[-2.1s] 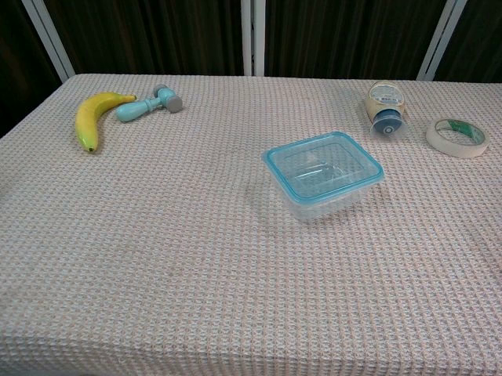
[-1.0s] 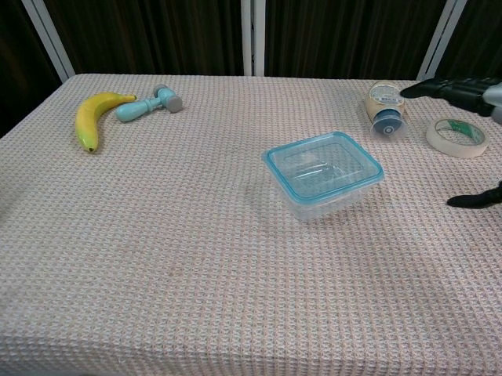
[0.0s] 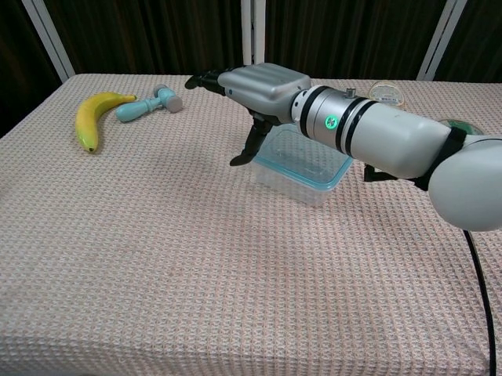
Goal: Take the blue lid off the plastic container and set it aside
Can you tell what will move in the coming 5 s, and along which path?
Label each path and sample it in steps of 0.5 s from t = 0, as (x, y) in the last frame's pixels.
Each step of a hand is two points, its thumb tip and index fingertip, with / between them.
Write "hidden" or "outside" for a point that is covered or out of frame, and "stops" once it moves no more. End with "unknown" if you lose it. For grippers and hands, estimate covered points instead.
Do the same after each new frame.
blue plastic lid: (301, 154) (301, 154) (301, 154) (346, 146) (355, 143) (337, 142) (306, 141) (299, 137) (309, 130) (305, 128) (305, 128)
clear plastic container: (300, 166) (300, 166) (300, 166) (344, 158) (353, 156) (335, 155) (305, 154) (298, 150) (307, 142) (304, 140) (304, 140)
right robot hand: (231, 164)/(186, 86) (249, 117)/(231, 125) (251, 139)/(241, 157) (302, 123)/(293, 130) (394, 125)/(366, 71) (390, 153)/(349, 76) (291, 182)/(238, 102) (256, 181)/(201, 102) (273, 169)/(224, 92) (277, 134)/(236, 87) (344, 74)/(322, 89)

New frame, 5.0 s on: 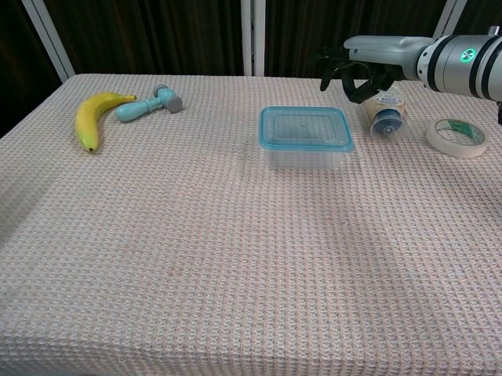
blue plastic lid: (305, 128) (304, 130) (276, 155) (265, 161) (265, 161) (265, 161) (263, 156) (261, 153) stops
clear plastic container: (304, 140) (303, 143) (276, 167) (265, 173) (265, 173) (265, 173) (263, 168) (260, 164) stops
left robot hand: outside outside outside outside (204, 190)/(270, 93) (268, 199)/(323, 118) (250, 189)/(294, 119) (230, 185)/(275, 122) (232, 184)/(272, 125) (236, 185)/(268, 130) (235, 186)/(265, 131)
right robot hand: (344, 74)/(322, 89) (340, 92)/(319, 114) (318, 117)/(295, 139) (341, 121)/(314, 114) (500, 118)/(453, 55) outside outside outside outside (375, 177)/(360, 142) (317, 196)/(305, 155)

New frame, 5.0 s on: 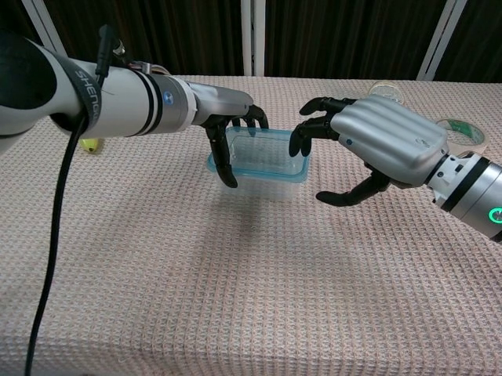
blue plastic lid: (260, 153) (259, 153) (259, 154) (257, 154) (258, 152) (258, 153) (256, 145) (266, 127) (313, 83) (368, 64) (378, 122)
clear plastic container: (260, 165) (259, 166) (259, 167) (258, 167) (258, 168) (258, 170) (257, 172) (262, 174) (277, 177) stops
left robot hand: (235, 186)/(265, 131) (234, 188)/(265, 132) (233, 189)/(265, 132) (231, 190)/(263, 134) (232, 192)/(264, 134) (230, 195)/(264, 136) (226, 194)/(258, 131) (204, 176)/(241, 110) (157, 147)/(186, 78) (91, 124)/(107, 52) (27, 117)/(38, 31)
right robot hand: (317, 196)/(305, 155) (305, 199)/(292, 155) (295, 191)/(285, 154) (292, 186)/(282, 149) (292, 177)/(282, 139) (284, 172)/(275, 147) (272, 158)/(270, 149) (280, 130)/(278, 121) (323, 70)/(322, 54) (376, 49)/(371, 19) (401, 106)/(375, 40)

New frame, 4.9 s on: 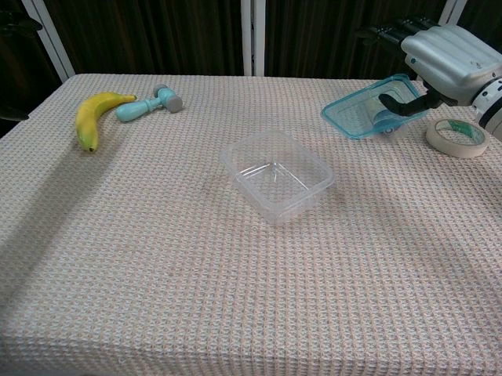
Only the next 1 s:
blue plastic lid: (375, 107) (388, 182) (388, 182)
right robot hand: (380, 96)/(357, 34) (482, 144)/(447, 64) outside

